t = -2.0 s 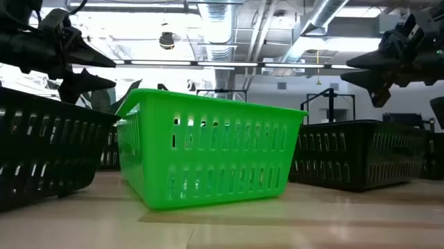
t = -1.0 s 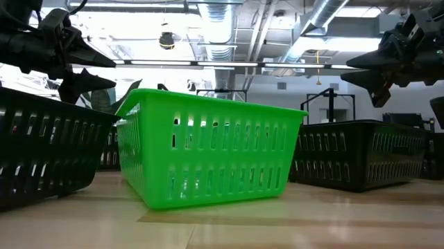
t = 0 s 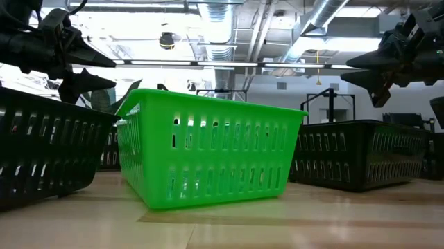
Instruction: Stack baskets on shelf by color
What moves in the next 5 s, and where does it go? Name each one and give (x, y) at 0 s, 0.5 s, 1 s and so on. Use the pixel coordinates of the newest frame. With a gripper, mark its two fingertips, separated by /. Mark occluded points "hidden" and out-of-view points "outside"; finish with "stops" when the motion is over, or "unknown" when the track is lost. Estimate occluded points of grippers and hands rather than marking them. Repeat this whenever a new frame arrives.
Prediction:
black slotted plastic basket: (402, 156) (402, 156) (402, 156) (402, 156) (402, 156) (402, 156) (402, 156) (402, 156) (402, 156) (396, 147) (356, 117)
robot's left gripper: (115, 84)/(115, 68) (115, 84)/(115, 68) (115, 84)/(115, 67) (116, 85)/(118, 69) (118, 74)/(120, 59) (123, 23)/(123, 3) (125, 26)/(128, 11) (120, 26)/(123, 11) (117, 29)/(120, 14) (116, 31)/(119, 17) (115, 32)/(118, 18)
robot's right gripper: (346, 67)/(341, 81) (346, 67)/(341, 81) (345, 65)/(340, 79) (344, 63)/(340, 76) (341, 48)/(338, 61) (332, 39)/(335, 50) (379, 116)/(387, 117) (375, 133)/(382, 133) (389, 148)/(394, 147) (389, 145)/(390, 145) (353, 86)/(353, 86)

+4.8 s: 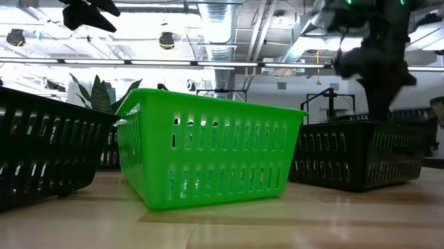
black slotted plastic basket: (387, 133) (309, 93) (256, 87) (246, 113) hidden hidden hidden hidden hidden hidden hidden
robot's left gripper: (116, 31)/(119, 17) (115, 33)/(119, 20) (114, 33)/(118, 21) (114, 33)/(119, 22) (114, 34)/(119, 22) (110, 38)/(115, 28) stops
robot's right gripper: (372, 115)/(373, 115) (286, 48)/(287, 49) (274, 91)/(275, 92) (254, 115)/(255, 116) (250, 115)/(257, 119) (266, 109)/(275, 112) (262, 135)/(266, 136) (238, 121)/(242, 123) (234, 115)/(237, 117) (229, 98)/(233, 100) (237, 63)/(240, 65)

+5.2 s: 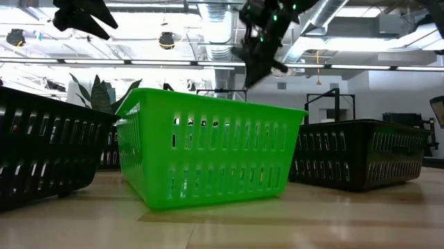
green slotted plastic basket: hidden hidden hidden hidden hidden hidden hidden hidden (251, 114) (254, 104) (260, 108)
robot's right gripper: (244, 89)/(248, 90) (247, 132)/(251, 132) (232, 132)/(235, 133) (229, 132)/(233, 133) (240, 118)/(244, 119) (290, 115)/(296, 115) (277, 134)/(286, 136) (279, 154)/(286, 154) (273, 123)/(273, 123) (269, 98)/(269, 99) (264, 100)/(264, 100)

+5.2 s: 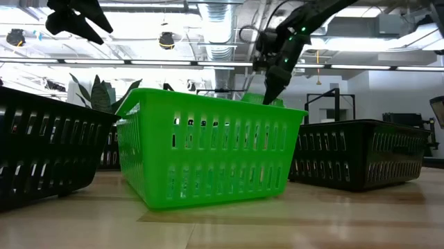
black slotted plastic basket: (355, 154) (355, 154) (355, 154) (355, 154) (355, 154) (355, 154) (355, 154) (355, 154) (356, 154) (348, 153) (340, 152)
robot's right gripper: (264, 108)/(264, 108) (258, 119)/(258, 119) (255, 121)/(255, 120) (274, 84)/(278, 86) (326, 70)/(329, 76) (359, 117)/(363, 122) (305, 52)/(313, 74) (309, 94)/(317, 105) (303, 119)/(318, 128) (305, 134)/(314, 136) (314, 142)/(319, 143)

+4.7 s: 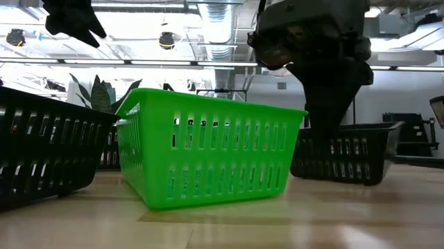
black slotted plastic basket: (341, 152) (340, 153) (338, 153) (314, 120) (276, 64) (280, 55) (280, 58) (276, 80) (283, 102) (291, 114) (301, 112)
robot's right gripper: (318, 141)/(319, 141) (313, 142)/(322, 143) (323, 143)/(326, 143) (322, 113)/(322, 113) (266, 29)/(266, 29) (281, 46)/(281, 46) (280, 53)/(280, 53) (276, 77)/(276, 77) (284, 95)/(284, 94) (292, 110)/(292, 109) (304, 110)/(304, 110)

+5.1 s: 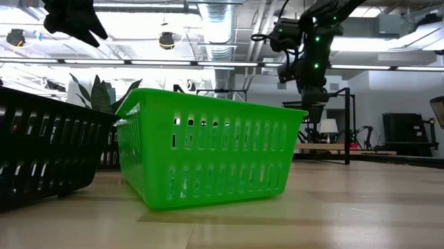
black slotted plastic basket: (303, 113) (305, 113) (307, 108) (307, 112) (311, 124) (310, 127) (309, 129) (308, 131) stops
robot's right gripper: (304, 110)/(304, 110) (306, 110)/(306, 110) (308, 104)/(308, 104) (309, 107)/(309, 107) (314, 119)/(314, 118) (298, 119)/(298, 119) (303, 123)/(303, 123) (310, 127)/(309, 124) (287, 104)/(284, 100) (253, 96)/(252, 93) (255, 124)/(254, 120)

